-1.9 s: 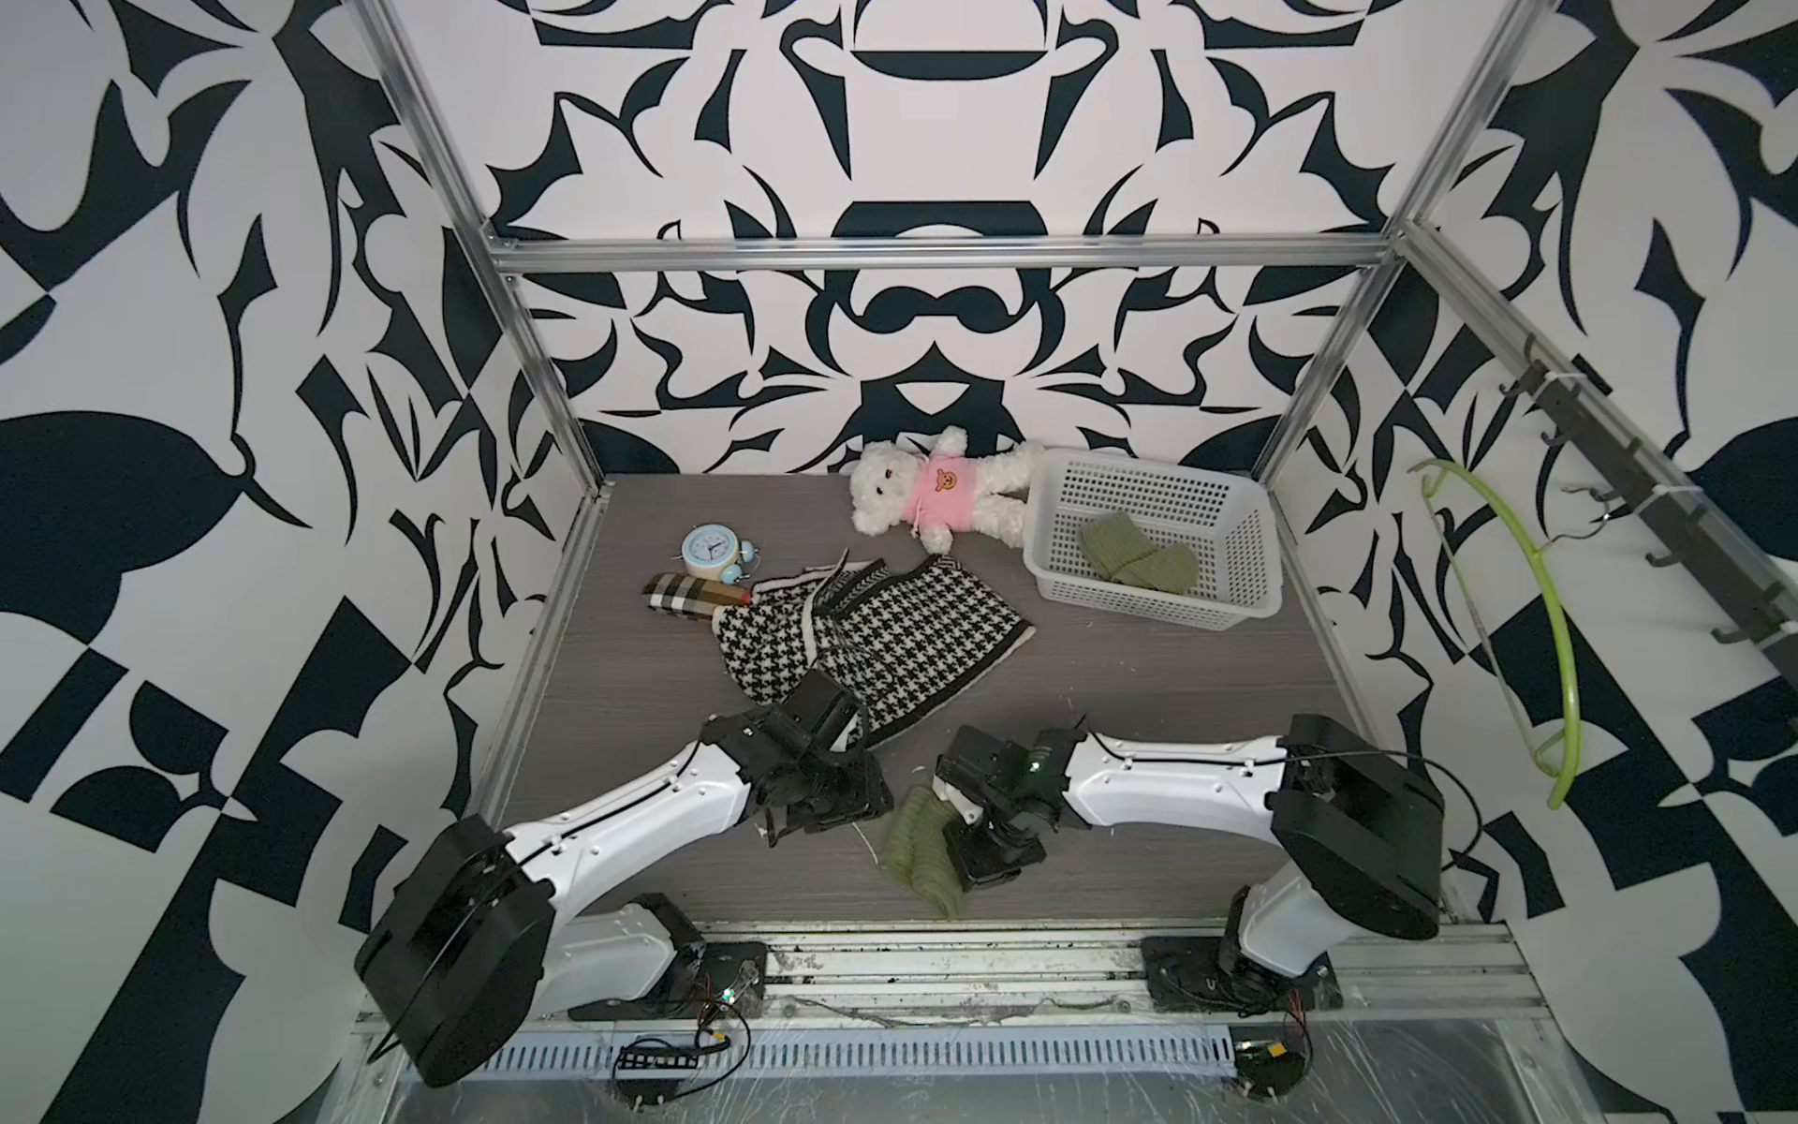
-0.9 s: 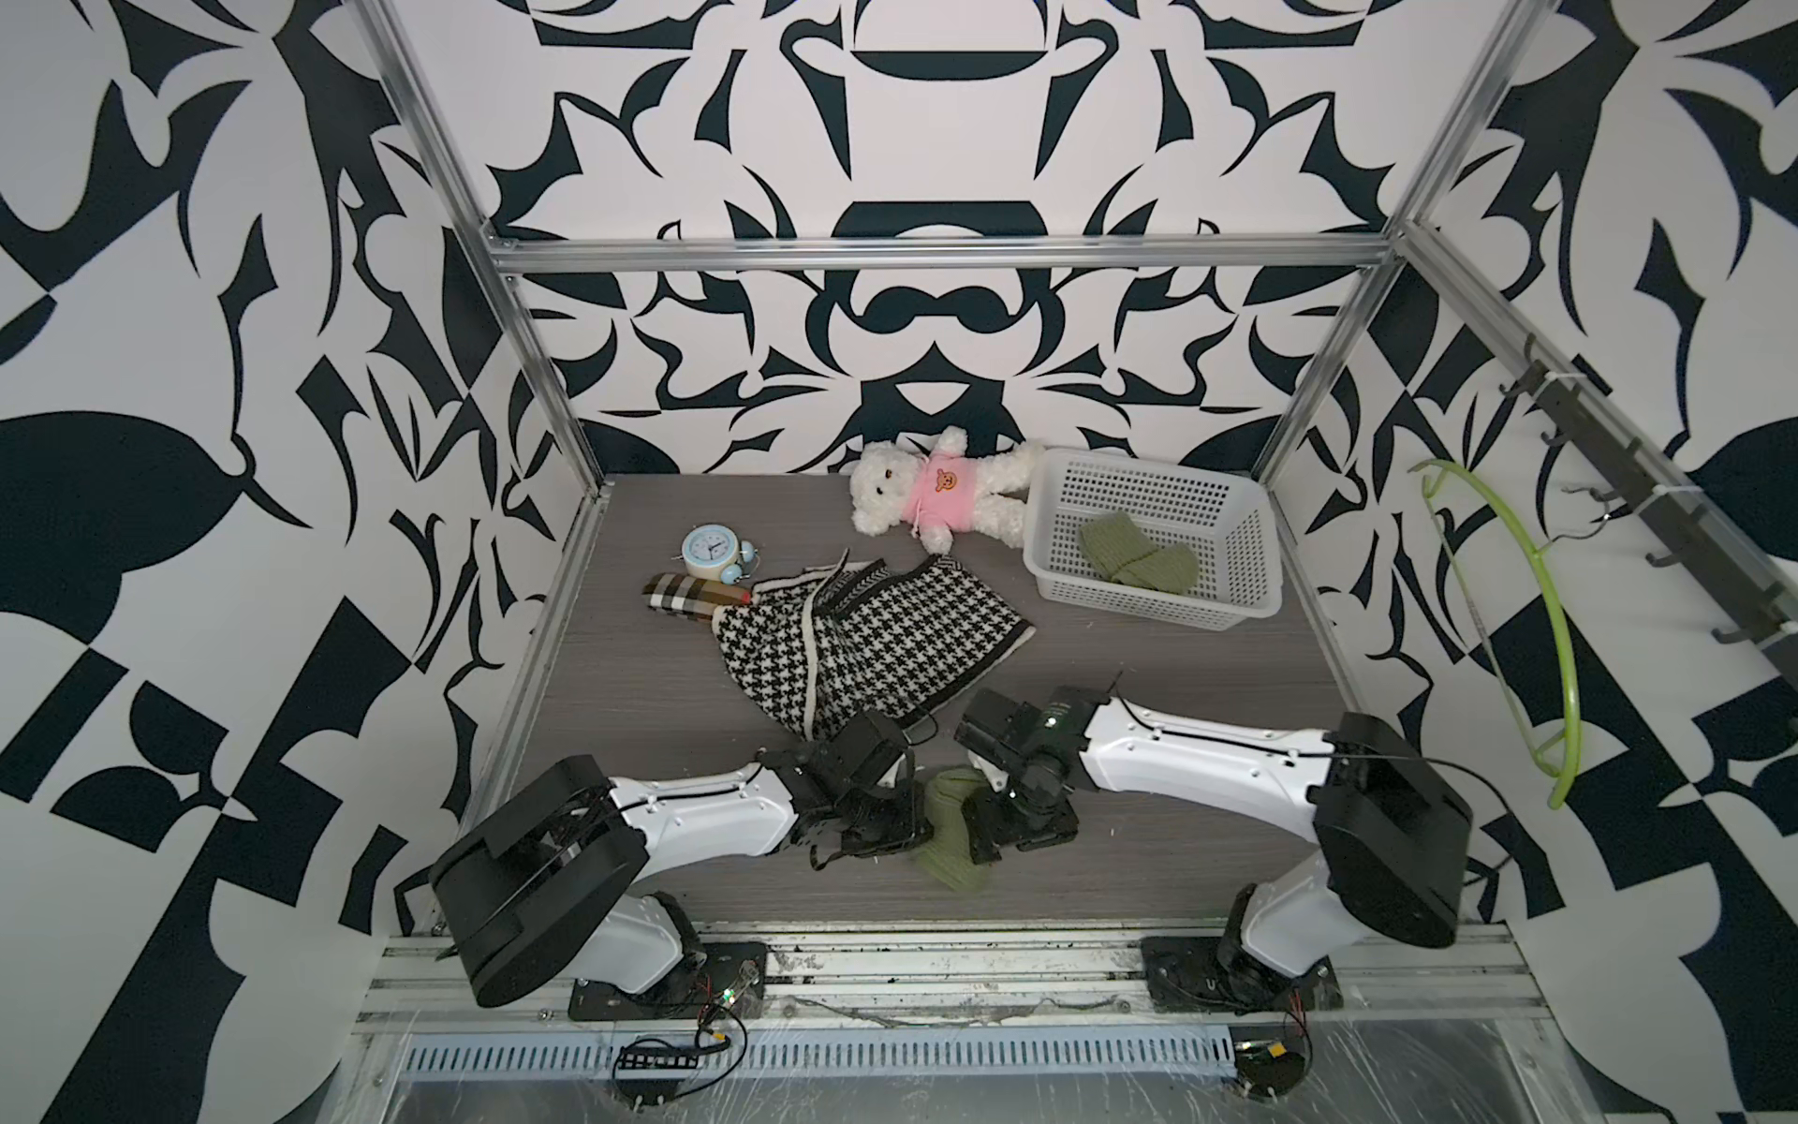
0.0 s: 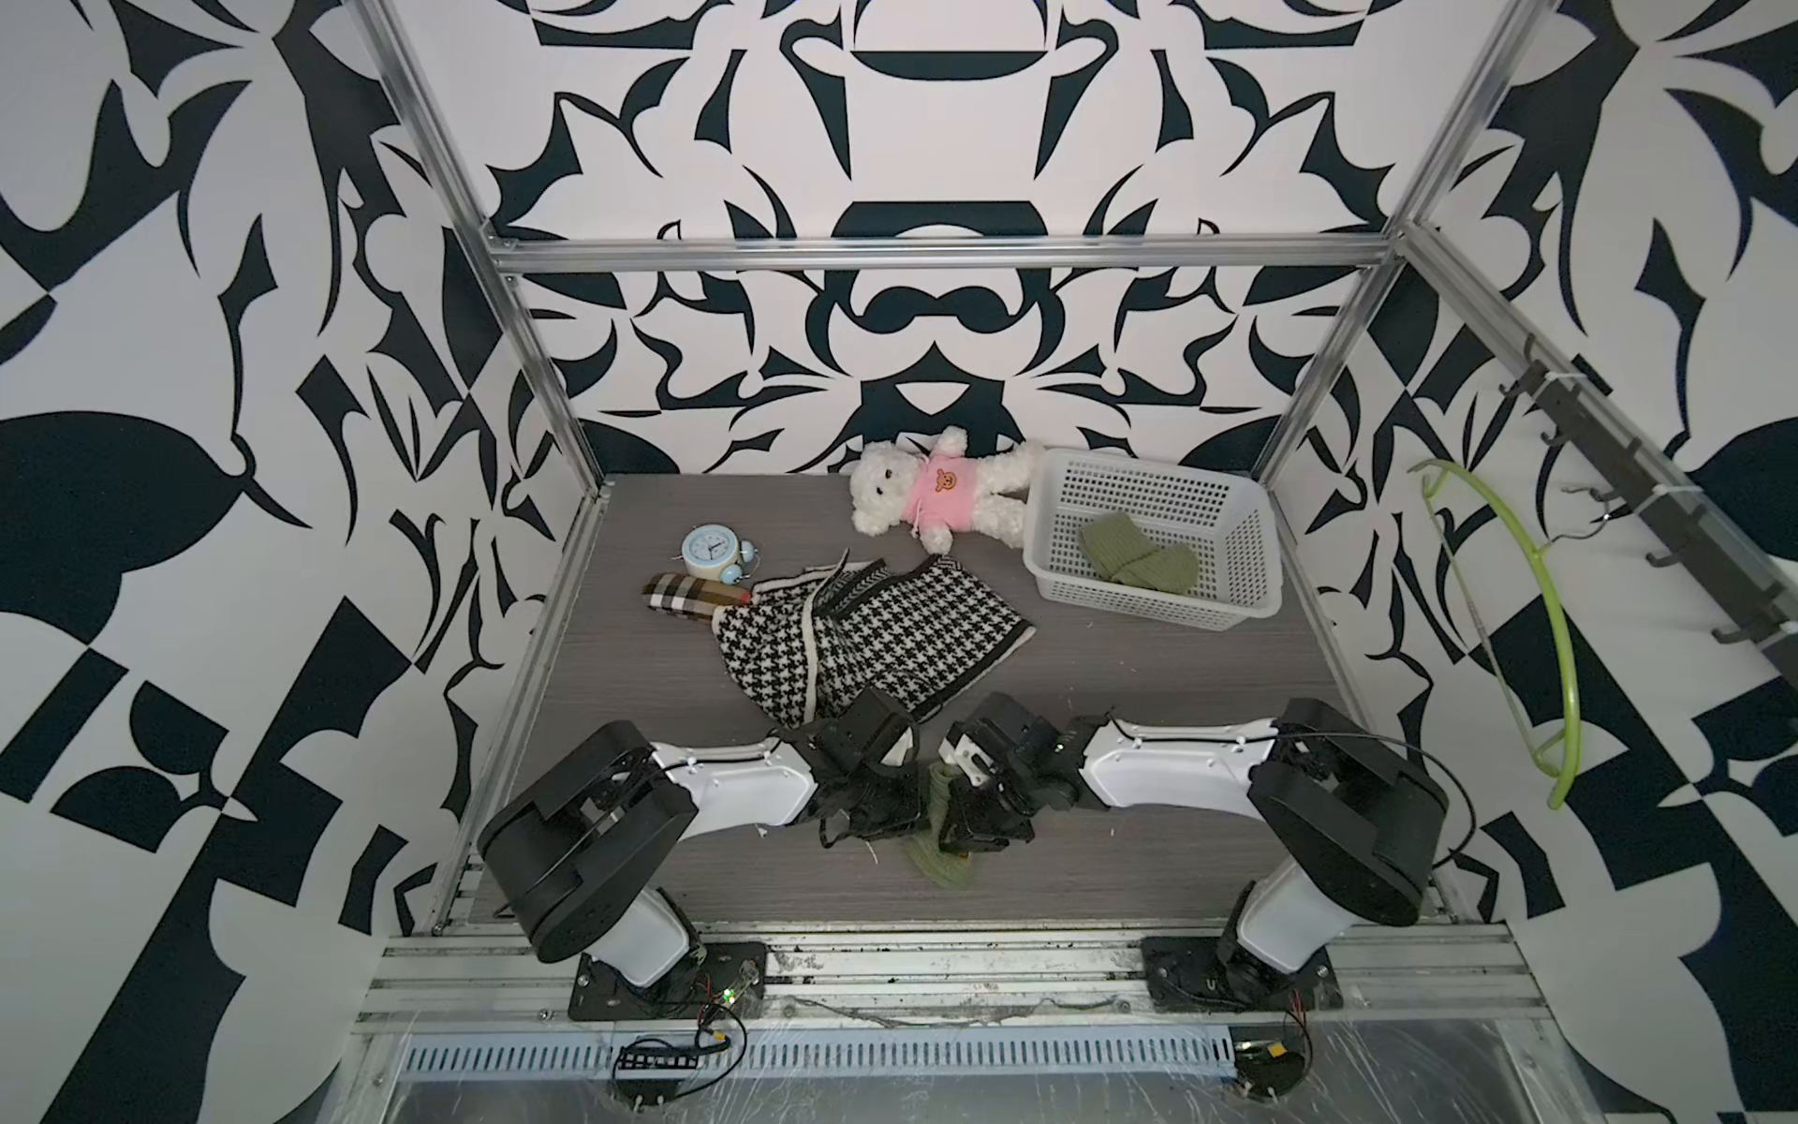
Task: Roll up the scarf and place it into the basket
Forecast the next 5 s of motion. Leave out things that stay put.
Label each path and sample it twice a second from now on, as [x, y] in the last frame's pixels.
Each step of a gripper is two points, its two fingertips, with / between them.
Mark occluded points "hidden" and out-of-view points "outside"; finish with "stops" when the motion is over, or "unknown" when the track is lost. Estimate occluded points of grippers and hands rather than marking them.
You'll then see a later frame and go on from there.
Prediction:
olive green knit cloth: [947, 823] [950, 658] [1098, 525] [1111, 529] stops
robot's left gripper: [936, 821]/[937, 821] [828, 704]/[851, 695] [826, 721]/[851, 711] [833, 693]/[856, 682] [831, 684]/[853, 672] [830, 677]/[852, 665] [830, 676]/[852, 664] [831, 673]/[853, 661] [808, 670]/[853, 644] [749, 646]/[793, 613] [747, 673]/[791, 639]
robot's right gripper: [940, 850]/[942, 850] [947, 676]/[951, 677] [1064, 547]/[1067, 549] [1089, 525]/[1091, 527] [1106, 516]/[1125, 537] [1110, 496]/[1150, 536] [1109, 441]/[1139, 479] [1101, 490]/[1132, 528] [1098, 462]/[1141, 496] [868, 618]/[928, 611] [889, 678]/[942, 670]

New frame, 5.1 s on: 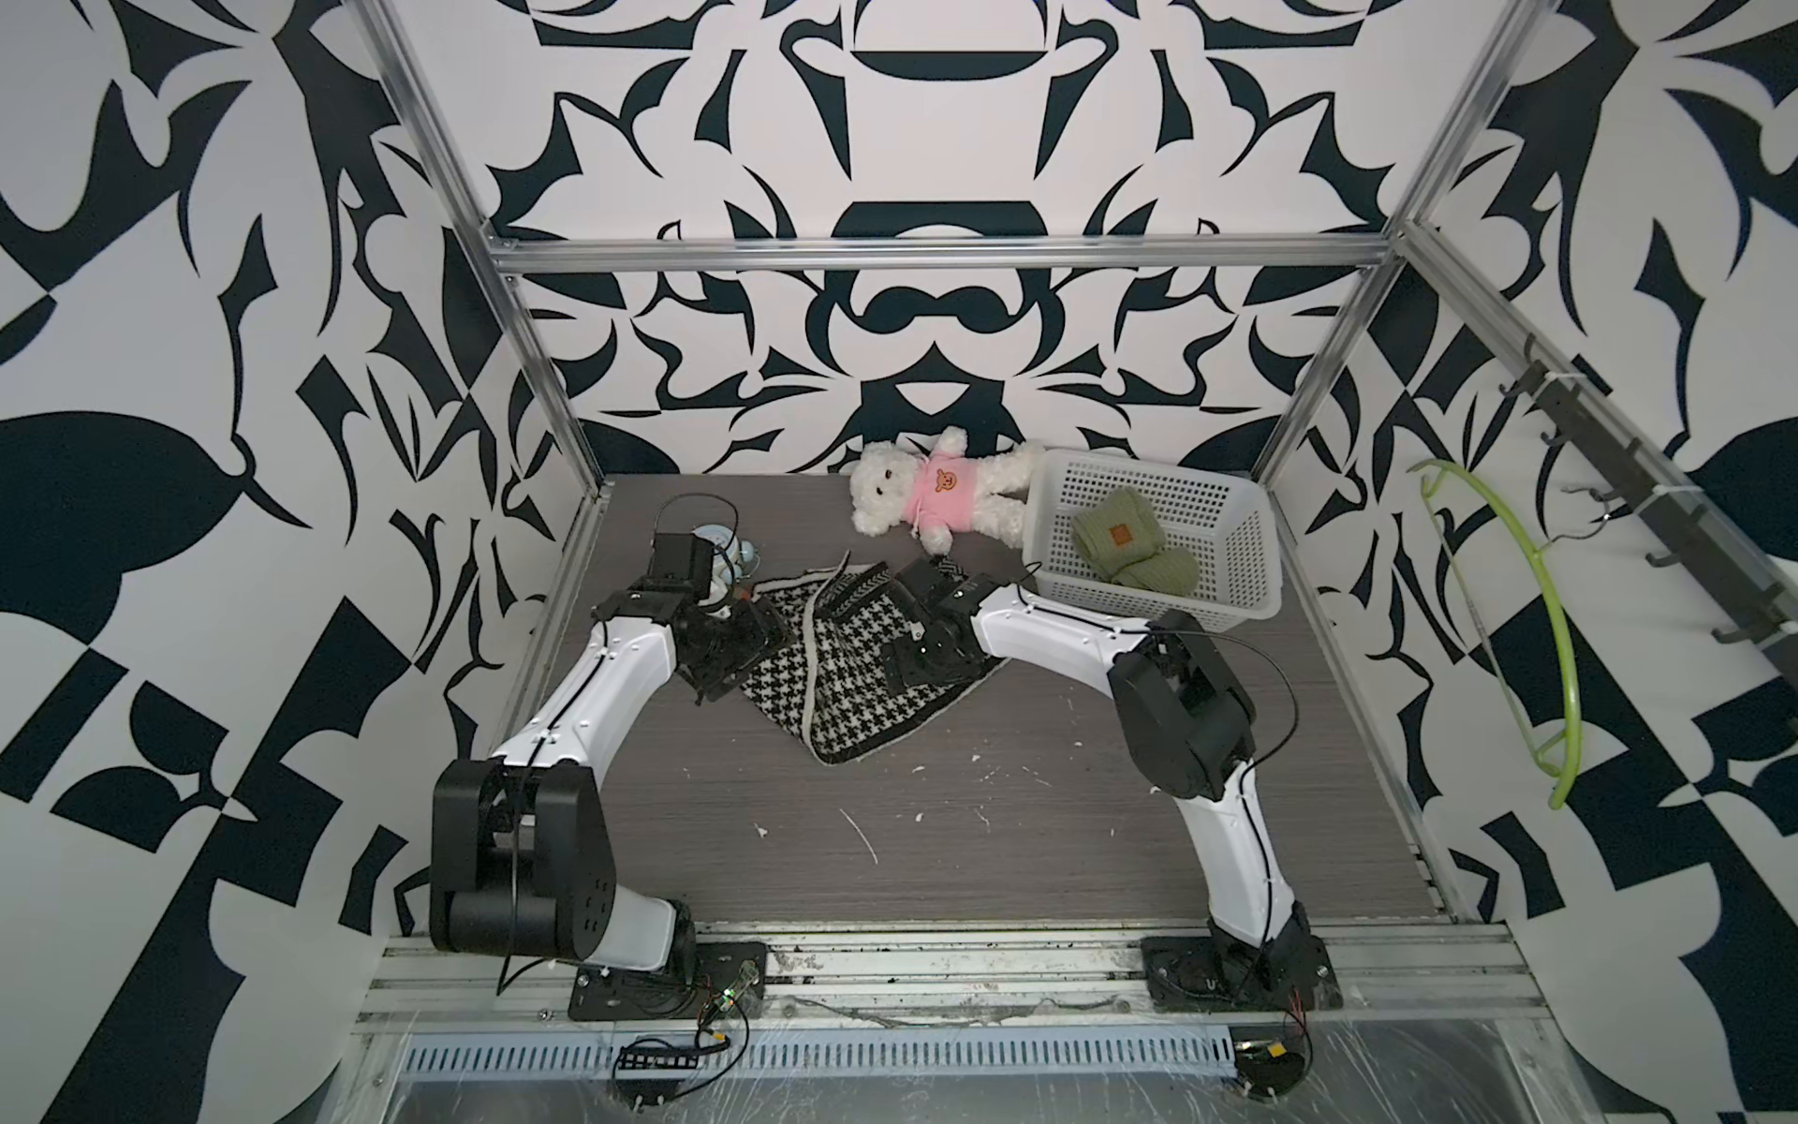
black and white houndstooth scarf: [865, 655] [952, 762] [952, 762] [950, 761] [937, 760] [919, 768] [901, 775] [878, 779] [851, 781] [800, 717] [746, 644]
robot's left gripper: [748, 673]/[792, 639] [754, 689]/[797, 654] [878, 683]/[930, 670] [895, 689]/[946, 690] [833, 683]/[833, 683] [677, 850]/[722, 802] [696, 770]/[751, 720] [710, 747]/[766, 702] [701, 706]/[763, 662] [587, 674]/[640, 612] [573, 697]/[614, 630]
robot's right gripper: [893, 687]/[946, 677] [996, 785]/[1060, 769] [1052, 759]/[1120, 760] [1038, 775]/[1105, 778] [1029, 764]/[1096, 769] [1047, 747]/[1113, 758] [1092, 714]/[1159, 728] [1113, 734]/[1171, 748] [1058, 706]/[1059, 706] [838, 534]/[839, 534] [717, 400]/[718, 400]

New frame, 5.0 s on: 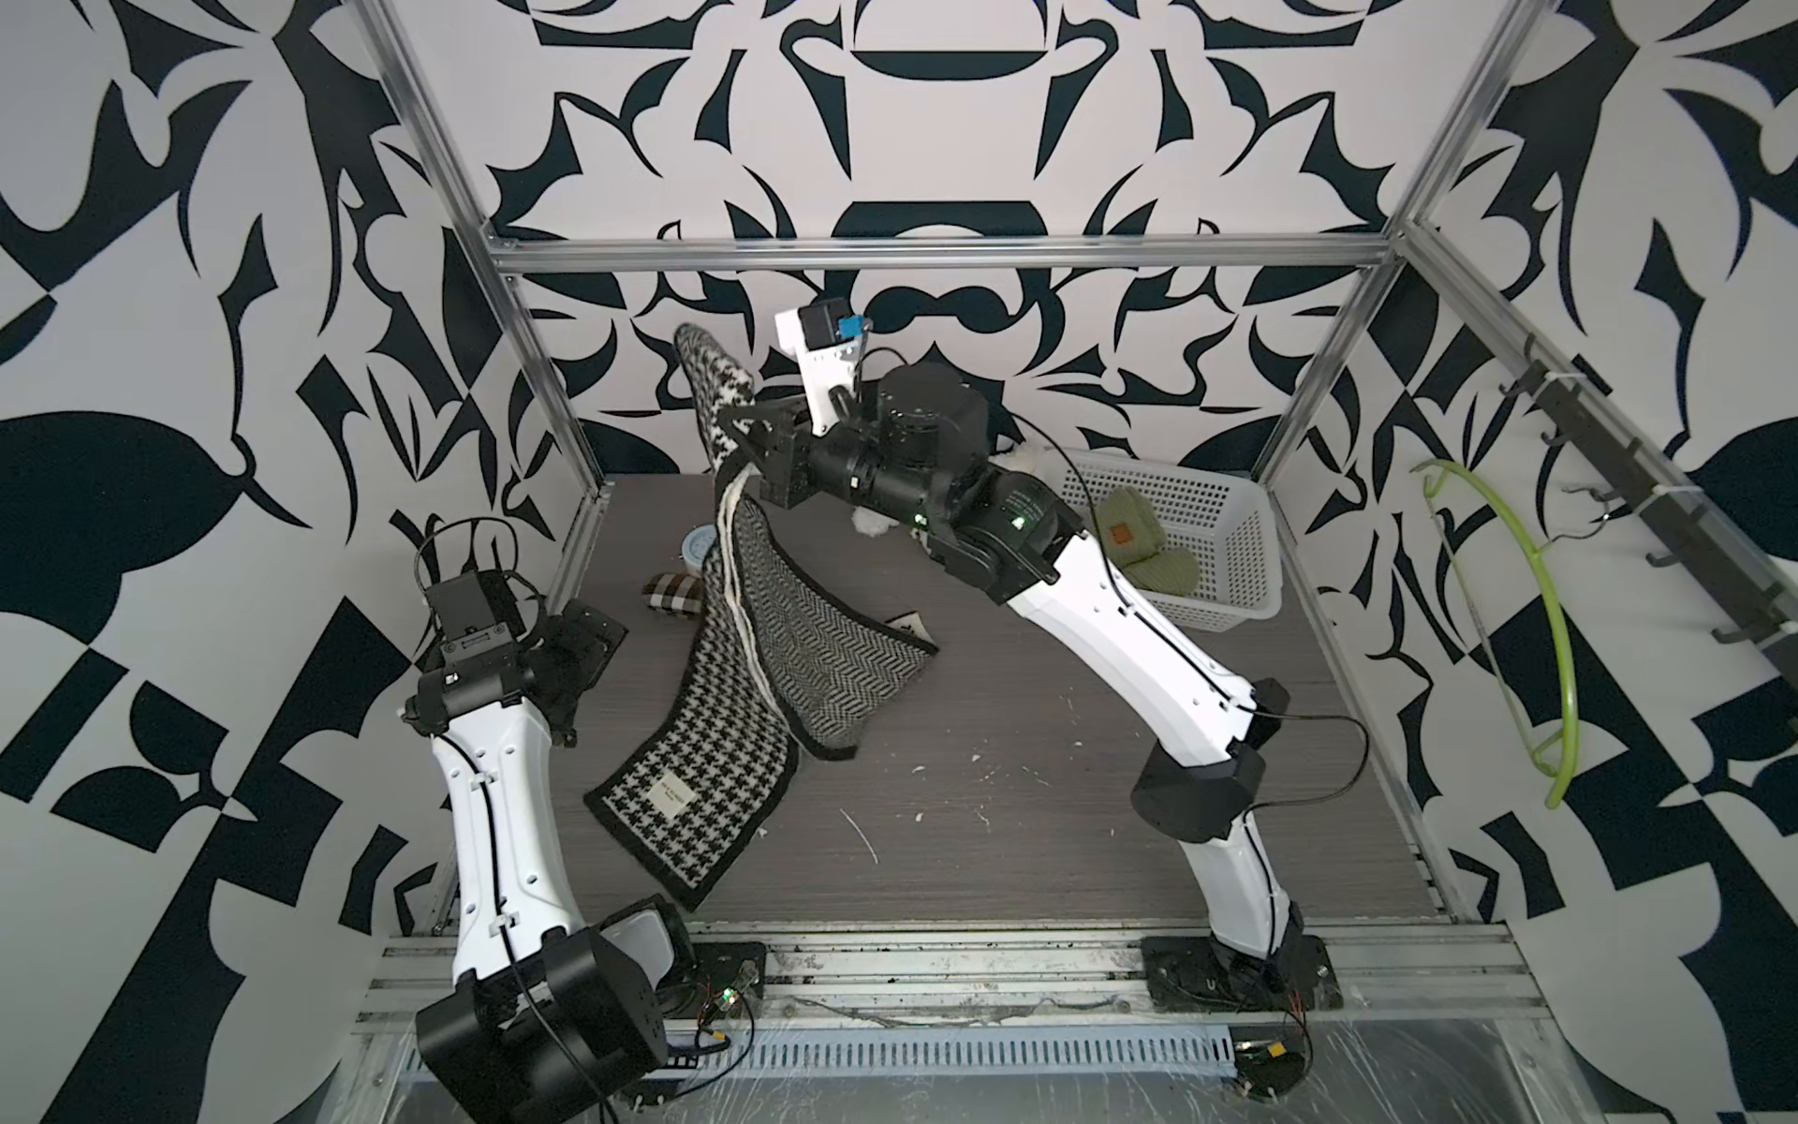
black and white houndstooth scarf: [753, 658] [810, 652] [926, 718] [1001, 759] [995, 751] stops
robot's left gripper: [572, 698]/[613, 631] [581, 688]/[619, 623] [616, 673]/[649, 616] [668, 664]/[708, 617] [687, 694]/[731, 648] [623, 716]/[662, 655] [582, 759]/[604, 688] [585, 757]/[606, 687] [592, 767]/[612, 697] [598, 760]/[619, 694] [719, 783]/[754, 729]
robot's right gripper: [719, 415]/[720, 414] [807, 296]/[808, 296] [1152, 642]/[1162, 646] [1067, 705]/[1127, 709] [952, 740]/[1001, 733] [819, 749]/[860, 720] [733, 786]/[760, 757] [744, 772]/[749, 767] [737, 806]/[756, 777] [778, 789]/[778, 789] [816, 664]/[817, 663]

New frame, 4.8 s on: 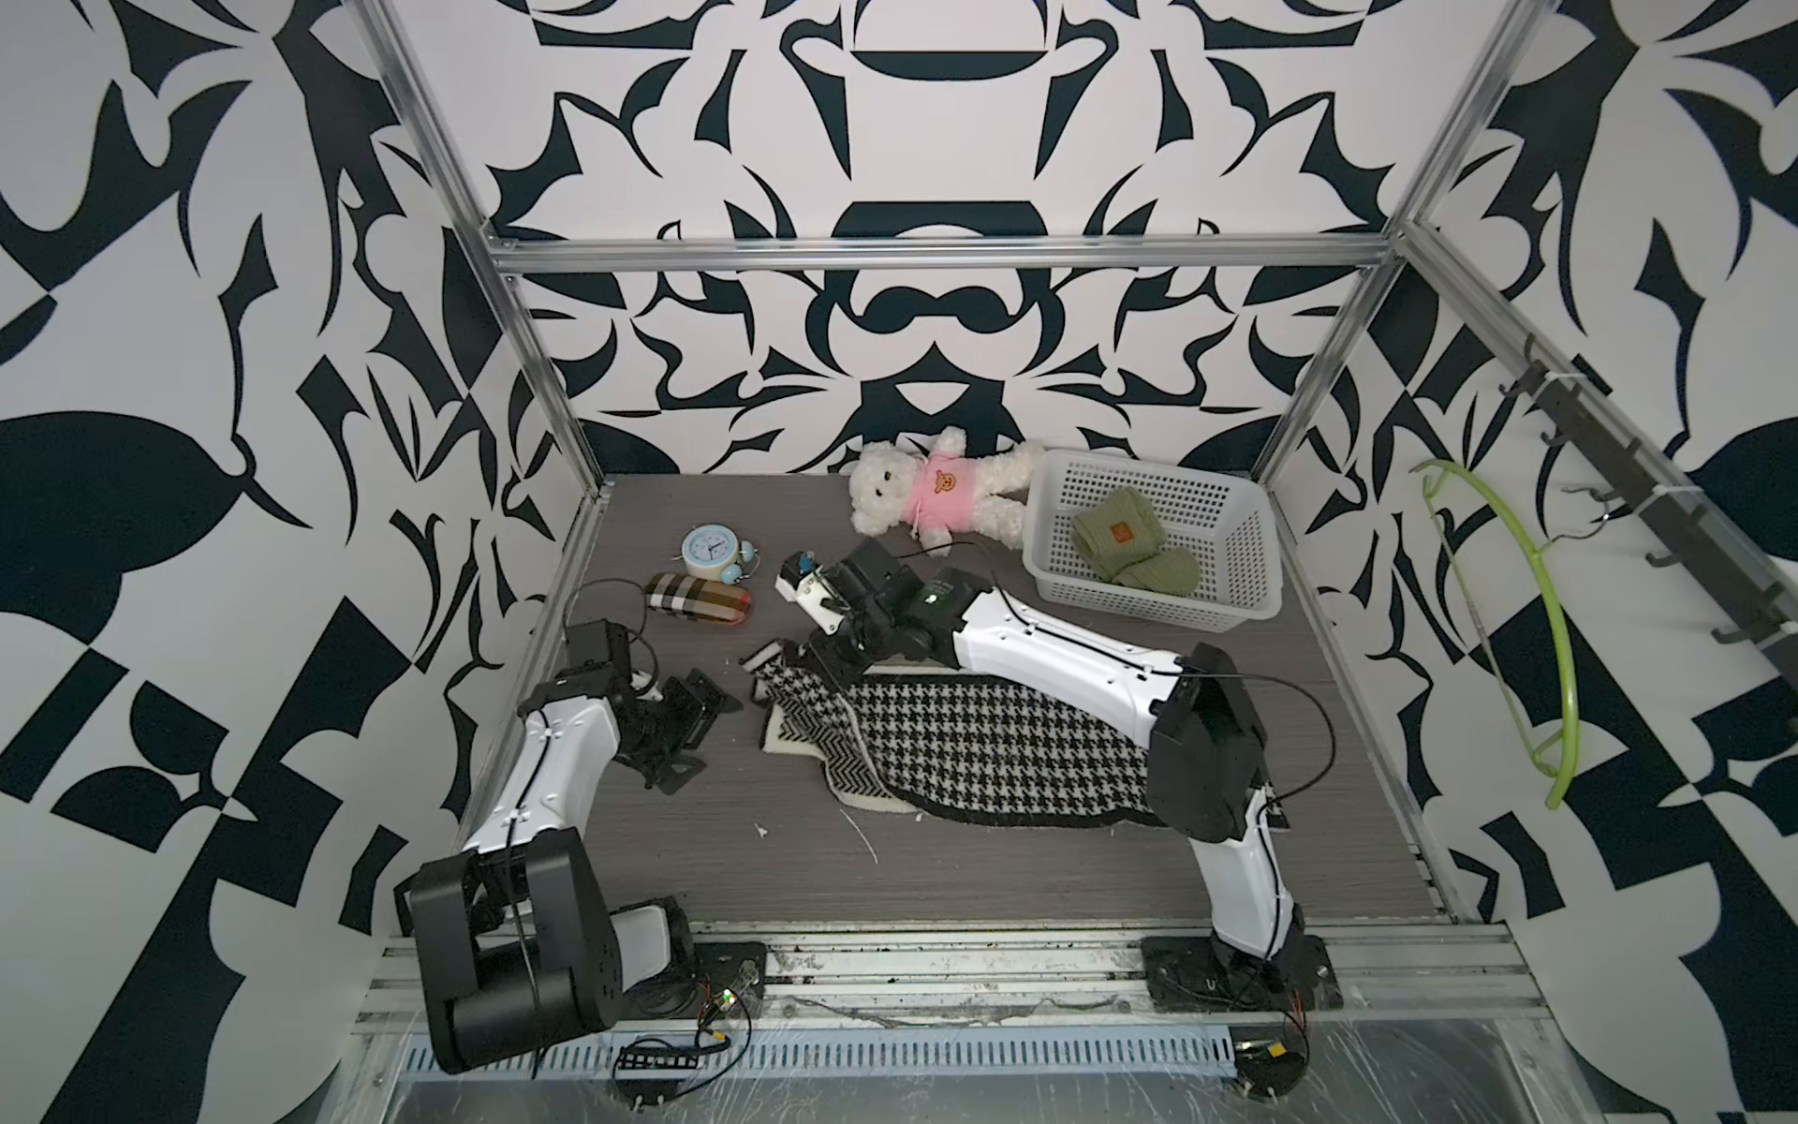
black and white houndstooth scarf: [1000, 742] [996, 746] [993, 750] [992, 747] [992, 747] [987, 746] [997, 751] [967, 756] [907, 758] [885, 759] [885, 759]
robot's left gripper: [701, 761]/[735, 706] [737, 790]/[773, 737] [638, 744]/[669, 679] [759, 733]/[799, 685] [774, 722]/[813, 676] [774, 712]/[813, 666] [773, 707]/[813, 661] [766, 679]/[805, 632] [721, 679]/[761, 629] [767, 759]/[814, 717] [768, 762]/[807, 729]
robot's right gripper: [806, 665]/[806, 665] [831, 689]/[831, 689] [749, 774]/[766, 755] [1020, 697]/[1052, 700] [1225, 751]/[1265, 783] [1244, 798]/[1266, 832] [1268, 788]/[1269, 788] [1159, 681]/[1160, 681] [814, 742]/[868, 732] [933, 674]/[977, 676] [943, 720]/[982, 720]

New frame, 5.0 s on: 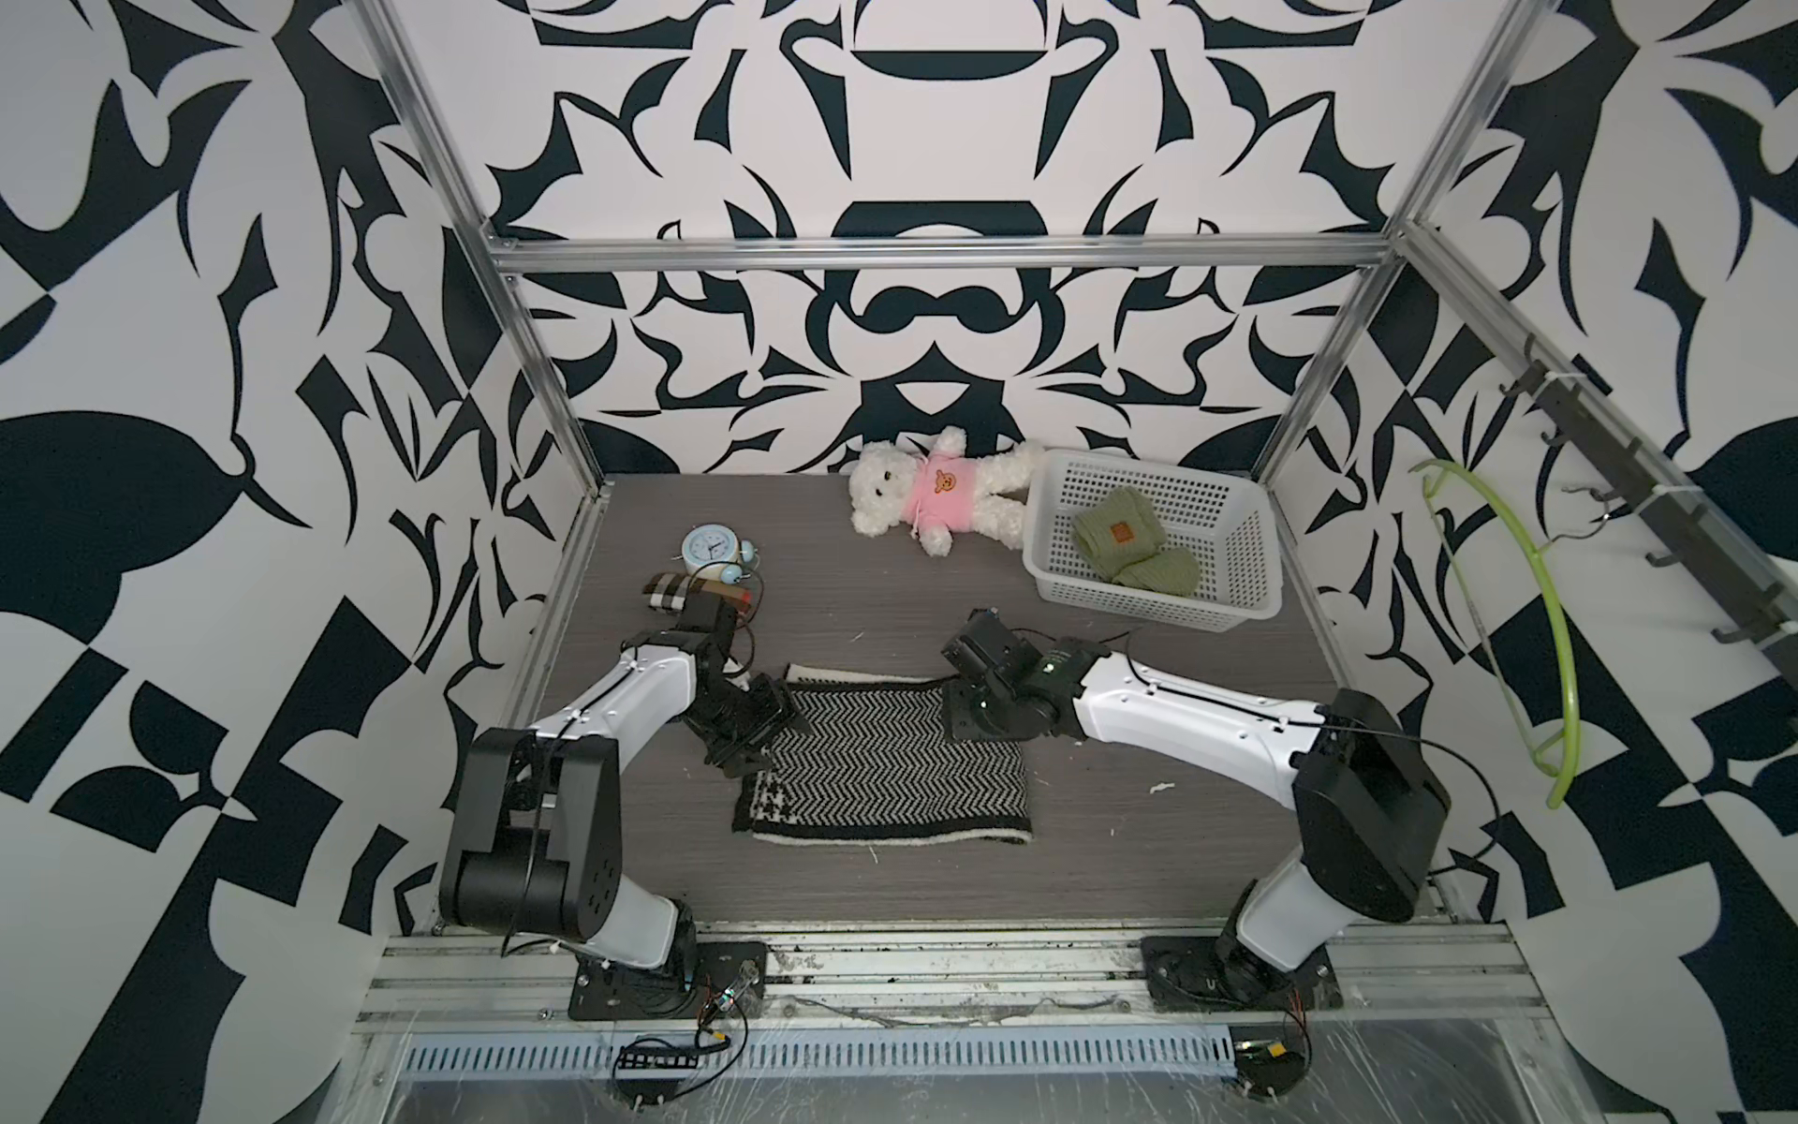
robot's left gripper: [768, 762]/[807, 729] [782, 758]/[791, 751] [793, 694]/[793, 694] [748, 722]/[789, 695] [779, 724]/[779, 724] [757, 756]/[781, 738] [789, 701]/[789, 701] [778, 728]/[778, 728] [783, 720]/[802, 705] [870, 672]/[900, 658] [956, 708]/[973, 705]
robot's right gripper: [943, 720]/[982, 720] [942, 720]/[981, 720] [952, 716]/[991, 717] [965, 725]/[976, 725] [990, 760]/[990, 760] [994, 696]/[994, 696] [976, 752]/[976, 752] [1009, 826]/[1010, 826] [1010, 798]/[1039, 795] [1005, 834]/[1010, 834] [1055, 807]/[1056, 807]

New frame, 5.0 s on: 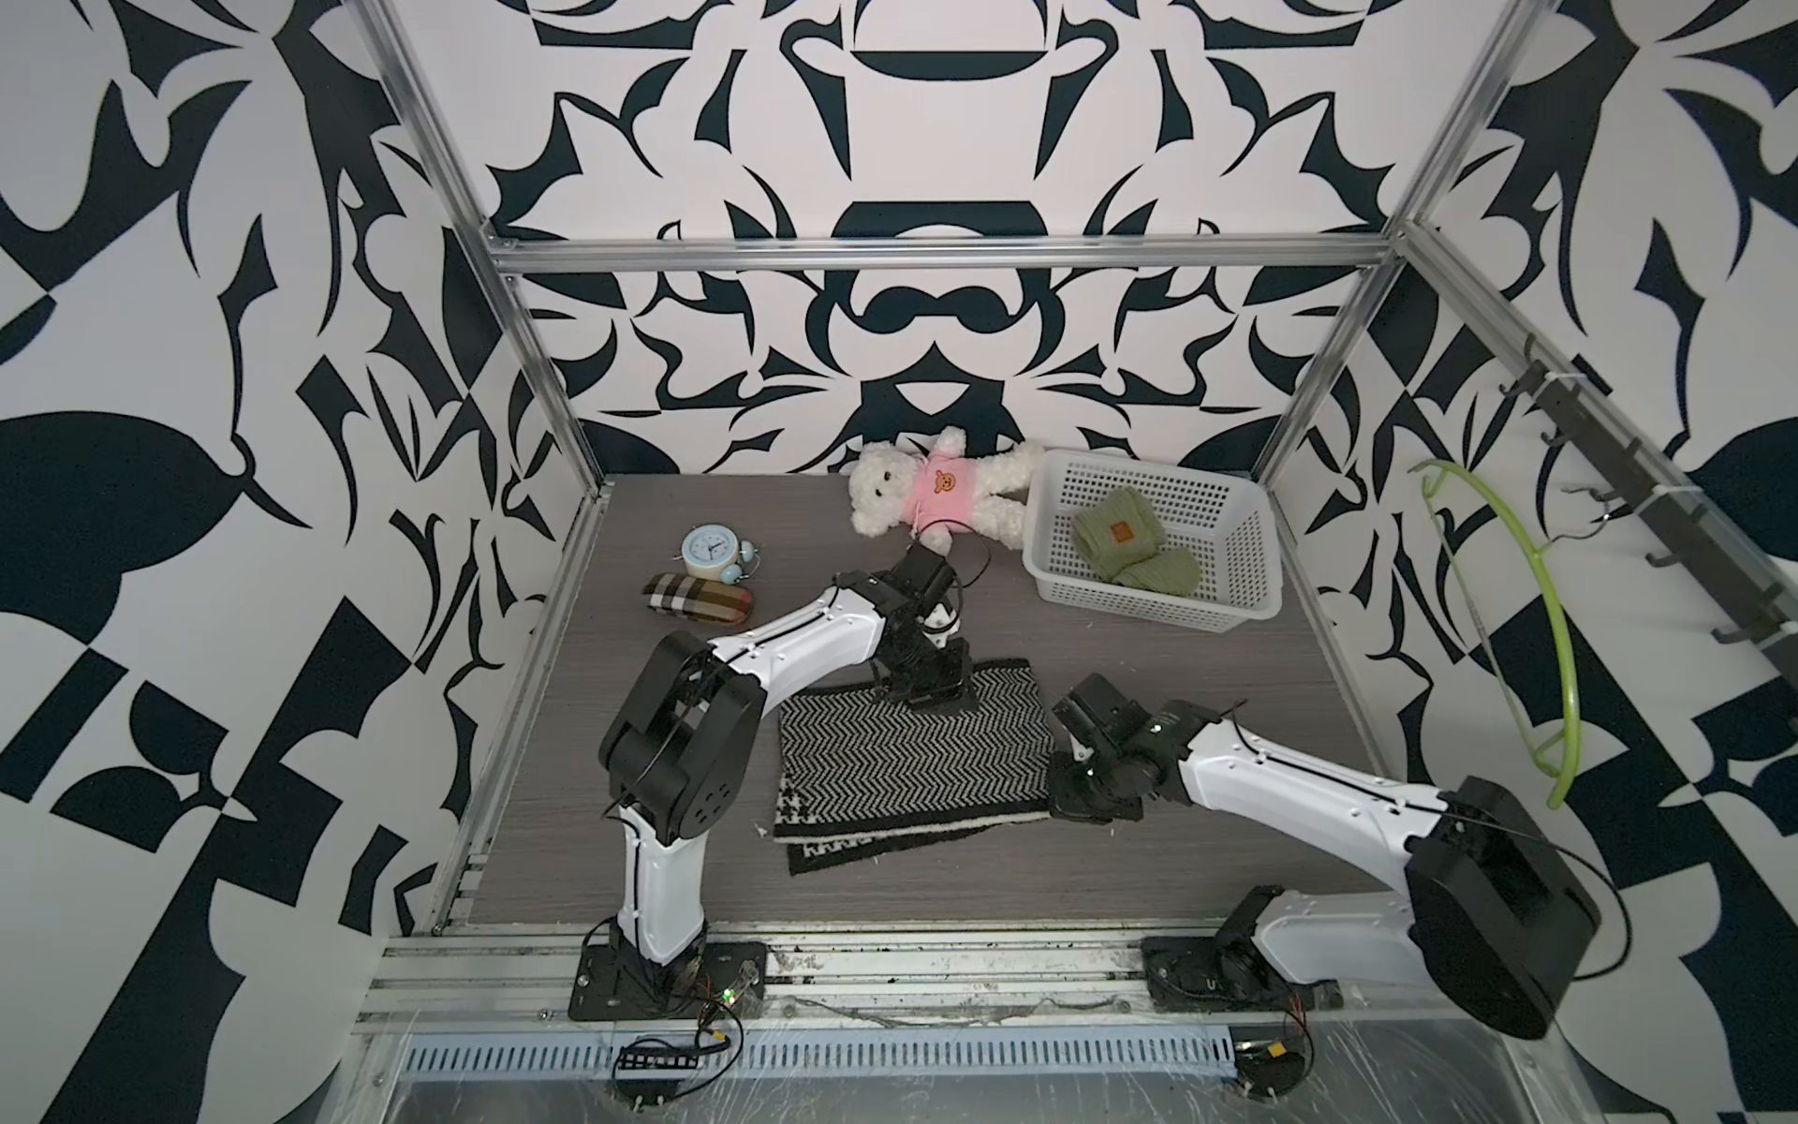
black and white houndstooth scarf: [916, 759] [913, 759] [915, 759] [914, 759] [907, 764] [895, 769] [879, 776] stops
robot's left gripper: [956, 708]/[973, 705] [949, 736]/[965, 732] [953, 739]/[968, 734] [951, 742]/[967, 737] [949, 745]/[965, 740] [949, 745]/[965, 739] [929, 759]/[947, 753] [933, 744]/[952, 738] stops
robot's right gripper: [1055, 807]/[1056, 807] [1046, 799]/[1047, 799] [1042, 721]/[1069, 724] [1044, 744]/[1047, 744] [1036, 726]/[1037, 726] [984, 753]/[985, 753] [969, 742]/[969, 742] [965, 739]/[965, 739] [963, 739]/[966, 739] [1003, 733]/[1004, 733] [966, 770]/[966, 770]

